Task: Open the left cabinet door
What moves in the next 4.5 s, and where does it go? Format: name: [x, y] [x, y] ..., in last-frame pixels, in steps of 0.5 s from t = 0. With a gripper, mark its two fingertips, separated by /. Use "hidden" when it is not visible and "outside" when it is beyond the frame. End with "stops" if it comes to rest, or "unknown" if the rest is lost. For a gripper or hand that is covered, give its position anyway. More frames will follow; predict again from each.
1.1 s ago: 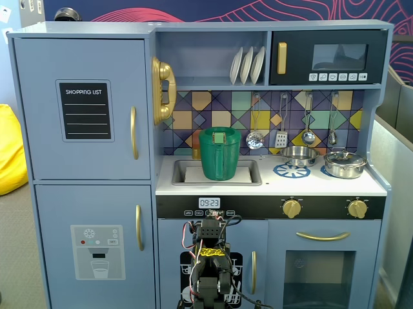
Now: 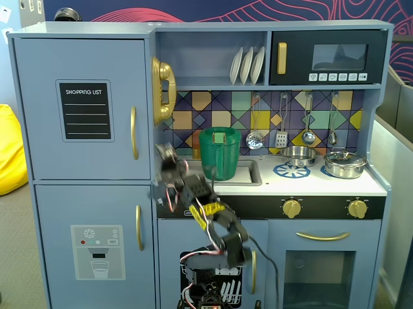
blue cabinet door with shopping list: [84, 109] [84, 109] [84, 109] [82, 111] [80, 114] [81, 113] [81, 113] [50, 124] [41, 126] [41, 126]
gripper: [159, 198]/[158, 199] [140, 154]/[126, 157] [139, 139]/[123, 142] [119, 143]/[105, 150] [114, 152]/[104, 160] [162, 148]/[151, 153] [157, 146]/[147, 151] [104, 156]/[96, 164] [200, 204]/[193, 206] [218, 273]/[212, 272]

